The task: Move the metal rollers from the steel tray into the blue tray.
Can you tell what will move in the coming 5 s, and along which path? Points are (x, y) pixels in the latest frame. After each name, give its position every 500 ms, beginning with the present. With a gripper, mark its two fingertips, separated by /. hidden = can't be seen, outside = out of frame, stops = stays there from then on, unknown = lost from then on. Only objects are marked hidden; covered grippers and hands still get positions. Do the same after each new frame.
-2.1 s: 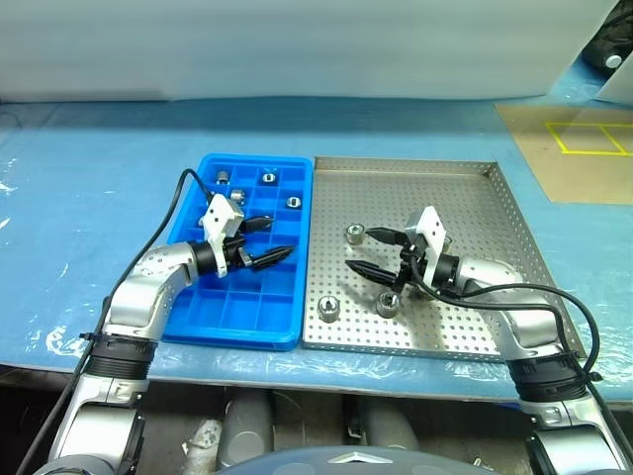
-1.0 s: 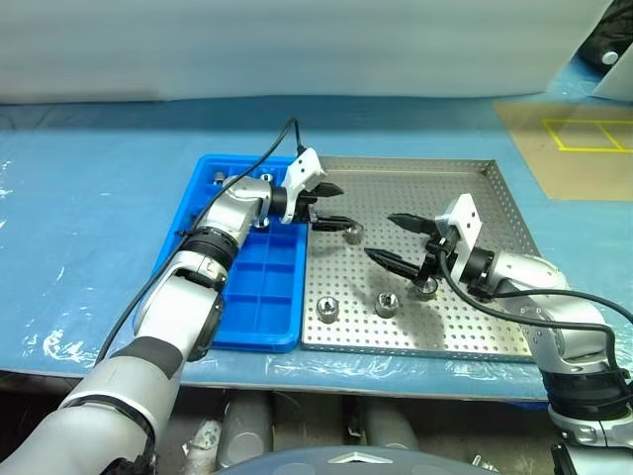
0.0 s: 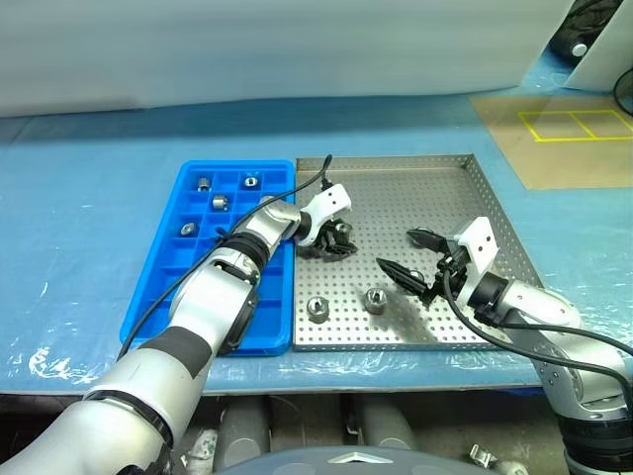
blue compartment tray: (221, 256) (217, 258) (215, 257) (226, 251) (227, 248) (232, 247) (236, 246) (236, 245) (234, 245) (232, 245) (226, 247)
metal roller: (343, 233) (343, 233) (336, 229) (280, 217) (204, 238) (171, 258) (161, 256) (173, 245) (180, 250) (181, 248) hidden
metal roller: (375, 301) (374, 301) (377, 304) (392, 308) (394, 309) (398, 310) (401, 311) (401, 310) (400, 309) (399, 309) (394, 306)
metal roller: (412, 281) (412, 281) (416, 284) (431, 292) (434, 294) (435, 297) (437, 298) (438, 297) (438, 296) (437, 295) (432, 293)
metal roller: (318, 310) (316, 311) (319, 312) (332, 312) (335, 311) (337, 311) (340, 310) (340, 309) (339, 308) (338, 308) (334, 308)
left gripper: (350, 228)/(358, 249) (348, 227)/(354, 244) (341, 220)/(348, 241) (289, 208)/(296, 230) (213, 227)/(223, 249) (178, 246)/(191, 264) (167, 246)/(182, 260) (174, 231)/(194, 244) (185, 228)/(210, 247) (216, 230)/(236, 257) (243, 235)/(257, 270)
right gripper: (407, 233)/(376, 259) (401, 229)/(371, 257) (379, 218)/(353, 250) (331, 199)/(315, 236) (313, 205)/(300, 244) (292, 212)/(284, 253) (288, 218)/(283, 258) (294, 222)/(289, 262) (298, 223)/(293, 263) (303, 224)/(295, 263) (309, 224)/(298, 262)

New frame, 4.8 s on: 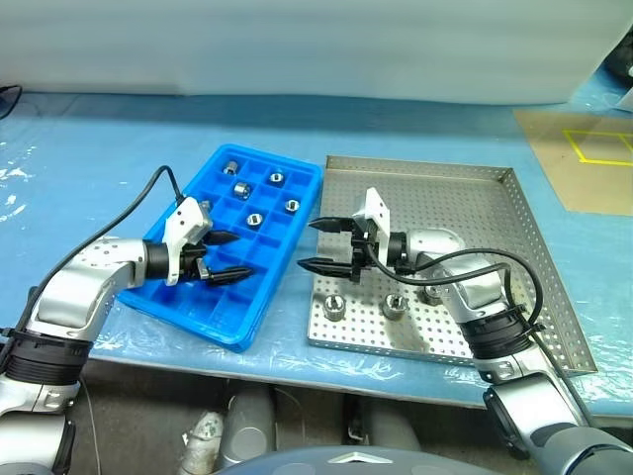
blue compartment tray: (226, 246) (225, 247) (223, 247) (222, 247) (217, 249) (209, 253) (197, 258) (194, 261) stops
metal roller: hidden hidden hidden hidden hidden (154, 265) (144, 272) (141, 276) stops
metal roller: (395, 307) (393, 306) (392, 305) (391, 305) (389, 305) (383, 302) (375, 300) (373, 301) (374, 301) (372, 300) (369, 298)
metal roller: (432, 293) (431, 292) (429, 291) (428, 290) (427, 289) (422, 286) (412, 282) stops
metal roller: (334, 308) (333, 307) (331, 307) (330, 307) (329, 308) (324, 309) (317, 308) stops
metal roller: hidden hidden hidden hidden hidden (434, 239) (424, 236) stops
left gripper: (239, 237)/(254, 271) (249, 233)/(262, 268) (258, 229)/(269, 264) (272, 222)/(282, 257) (325, 235)/(333, 273) (343, 262)/(338, 302) (348, 281)/(324, 318) (386, 268)/(370, 309) (390, 284)/(380, 325) (385, 289)/(380, 322) (380, 290)/(380, 314)
right gripper: (308, 224)/(297, 262) (311, 225)/(300, 263) (315, 226)/(303, 263) (326, 224)/(313, 261) (356, 234)/(343, 272) (390, 238)/(371, 275) (402, 250)/(378, 285) (399, 260)/(375, 293) (405, 265)/(378, 296) (407, 262)/(379, 293) (408, 257)/(380, 289)

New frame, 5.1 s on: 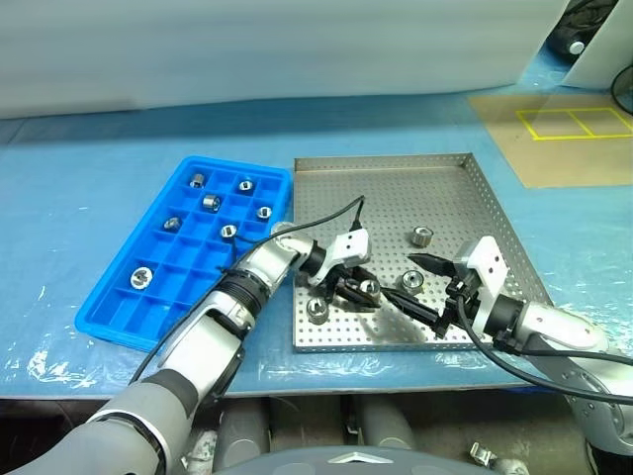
blue compartment tray: (194, 262) (206, 257) (217, 252) (231, 247) (236, 246) (241, 245) (235, 246) (218, 251) (202, 257) (186, 264) (181, 266)
metal roller: (141, 278) hidden hidden hidden hidden hidden (182, 250) (169, 259) (152, 271) (136, 283) (131, 287)
metal roller: (369, 291) (313, 271) (257, 251) (202, 232) (214, 232) (226, 233) (228, 236) hidden hidden (174, 261) (173, 263)
metal roller: (411, 282) (421, 287) (431, 292) (442, 298) (445, 299) (449, 300) (443, 296) (431, 289) (419, 280) (408, 271) (414, 262)
metal roller: (318, 310) (325, 310) (332, 311) (340, 312) (343, 311) (346, 311) (341, 309) (331, 309) (321, 310) (312, 311) (309, 312)
metal roller: (422, 237) hidden hidden hidden hidden hidden hidden hidden hidden (409, 233) (408, 232)
left gripper: (379, 281)/(381, 306) (322, 262)/(327, 284) (266, 242)/(274, 261) (209, 222)/(221, 237) (221, 215)/(236, 233) (233, 209)/(251, 229) (290, 201)/(306, 226) (359, 219)/(368, 247) (377, 238)/(386, 267) (395, 257)/(404, 286) (393, 249)/(405, 276)
right gripper: (407, 256)/(380, 288) (366, 242)/(349, 278) (326, 228)/(318, 268) (293, 218)/(293, 260) (299, 221)/(298, 264) (306, 224)/(303, 267) (329, 221)/(320, 262) (374, 214)/(355, 250) (402, 227)/(376, 259) (430, 239)/(396, 268) (435, 247)/(401, 275)

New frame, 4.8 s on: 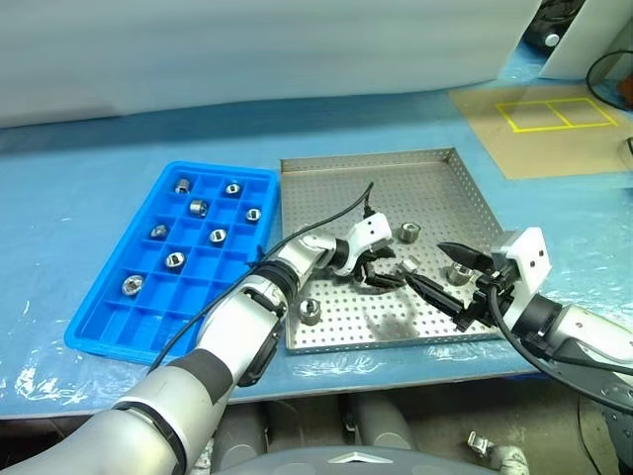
blue compartment tray: (183, 265) (179, 268) (177, 270) (171, 274) (164, 281) (180, 273) (203, 263) (200, 264) (197, 265) (194, 266) (190, 268)
metal roller: (133, 285) (128, 291) (126, 293) (119, 299) (112, 308) hidden hidden hidden (146, 280) (145, 282) (141, 285)
metal roller: (175, 261) (170, 265) (168, 267) (162, 272) (155, 279) hidden hidden hidden hidden hidden hidden
metal roller: (409, 266) (420, 255) (434, 244) (441, 230) (447, 215) (474, 218) (501, 225) (497, 224) (492, 224) (488, 222) (483, 220)
metal roller: (310, 312) (309, 314) (307, 315) (304, 315) (300, 317) (311, 316) (325, 314) (323, 314) (320, 314) stops
metal roller: (408, 233) (407, 232) (405, 232) (400, 229) hidden hidden (430, 238) (427, 237) (423, 237) (421, 236) (416, 235)
left gripper: (397, 255)/(405, 283) (389, 240)/(404, 266) (386, 217)/(408, 240) (381, 209)/(403, 232) (419, 227)/(430, 255) (376, 250)/(377, 283) (321, 277)/(311, 316) (327, 290)/(311, 327) (332, 304)/(311, 337) (335, 307)/(316, 337) (333, 310)/(318, 334)
right gripper: (436, 244)/(403, 273) (434, 250)/(400, 279) (433, 254)/(398, 282) (432, 261)/(397, 289) (424, 263)/(391, 295) (411, 252)/(381, 284) (398, 244)/(372, 275) (401, 250)/(373, 280) (404, 256)/(374, 285) stops

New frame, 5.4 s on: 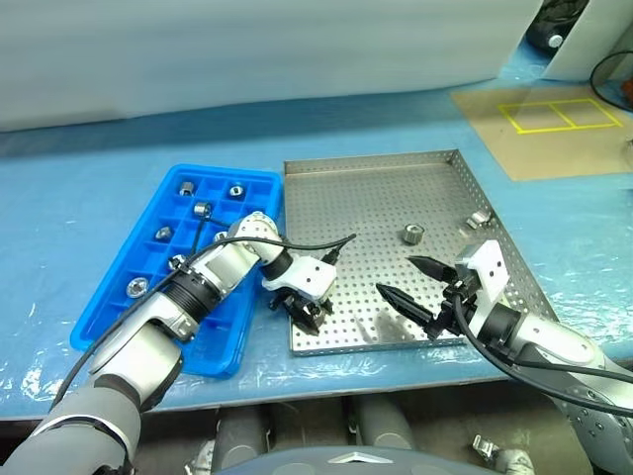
blue compartment tray: (187, 269) (192, 267) (200, 263) (217, 256) (234, 249) (242, 246) (242, 246) (242, 246) (243, 245) (216, 253) (199, 259)
metal roller: (137, 287) hidden hidden (158, 269) hidden (190, 248) (189, 248) (190, 248) hidden (154, 267) (148, 271)
metal roller: (178, 263) hidden hidden (206, 247) (222, 238) (229, 236) (229, 236) (229, 235) (231, 234) hidden hidden
metal roller: (479, 219) (487, 221) (496, 226) (517, 237) (538, 251) (544, 258) (545, 258) (545, 258) (546, 258) (515, 238) (495, 226)
metal roller: (314, 314) (315, 294) (295, 269) (243, 260) (196, 276) (179, 284) (177, 283) (189, 282) (200, 284) hidden hidden
metal roller: (412, 234) (419, 236) (427, 238) (435, 240) hidden hidden hidden hidden hidden (429, 239) (424, 238)
left gripper: (331, 313)/(318, 332) (333, 290)/(323, 310) (313, 262)/(306, 285) (259, 249)/(260, 272) (207, 262)/(216, 281) (188, 269)/(201, 286) (187, 268)/(200, 284) (198, 252)/(212, 271) (228, 205)/(243, 233) (318, 209)/(328, 237) (356, 216)/(362, 244)
right gripper: (407, 257)/(376, 284) (391, 257)/(368, 292) (363, 254)/(350, 295) (312, 240)/(310, 284) (276, 234)/(280, 279) (276, 239)/(281, 283) (284, 240)/(287, 284) (286, 240)/(289, 284) (293, 235)/(293, 276) (373, 214)/(353, 244) (416, 203)/(385, 223)

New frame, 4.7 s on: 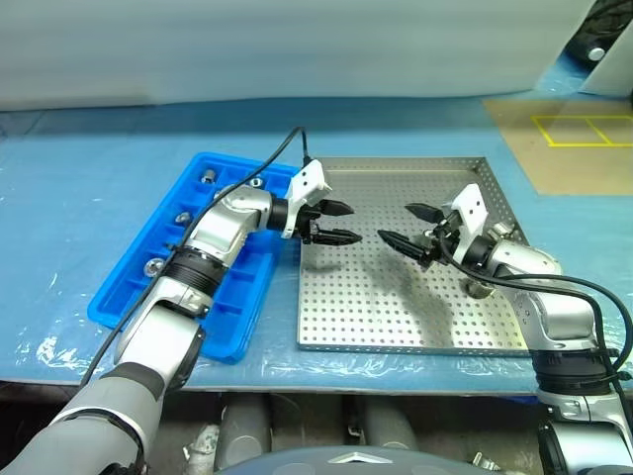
blue compartment tray: (206, 256) (195, 260) (198, 259) (198, 259) (202, 258) (207, 256) (218, 252) (227, 250) (235, 247) stops
metal roller: (154, 267) (144, 274) (147, 272) (147, 272) (151, 269) (155, 266) (166, 259) (174, 255) (181, 250) stops
metal roller: (502, 230) (490, 224) (492, 225) (492, 225) (500, 229) (507, 234) (521, 243) (530, 249) (538, 254) stops
metal roller: hidden hidden hidden hidden hidden (168, 305) (177, 297) (184, 293) (190, 288) stops
metal roller: (429, 239) (420, 237) (423, 237) (419, 237) (361, 225) (303, 213) (272, 224) (251, 235) (230, 246) (233, 246) (229, 264)
left gripper: (354, 211)/(362, 238) (357, 220)/(362, 247) (345, 222)/(352, 249) (343, 223)/(350, 250) (286, 217)/(295, 245) (228, 211)/(240, 240) (196, 219)/(211, 246) (183, 229)/(201, 256) (170, 239)/(190, 266) (173, 237)/(192, 264) (178, 234)/(197, 260)
right gripper: (405, 206)/(377, 231) (424, 202)/(391, 219) (422, 218)/(390, 234) (411, 224)/(395, 232) (346, 212)/(333, 224) (281, 201)/(271, 217) (251, 214)/(244, 232) (229, 226)/(223, 246) (207, 238)/(202, 259) (212, 237)/(206, 258) (207, 236)/(196, 271)

